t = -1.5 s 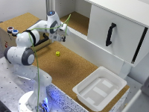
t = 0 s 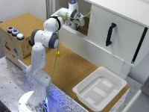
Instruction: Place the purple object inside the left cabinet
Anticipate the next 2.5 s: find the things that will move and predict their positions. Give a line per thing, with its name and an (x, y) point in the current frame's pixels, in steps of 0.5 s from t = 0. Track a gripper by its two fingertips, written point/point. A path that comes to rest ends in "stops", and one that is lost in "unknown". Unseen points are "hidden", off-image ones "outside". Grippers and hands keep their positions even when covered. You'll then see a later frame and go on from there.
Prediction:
gripper: (78, 25)/(76, 24) (79, 24)/(76, 22) (77, 24)/(71, 21) (69, 30)/(63, 28) (63, 40)/(56, 38) (62, 46)/(54, 45)

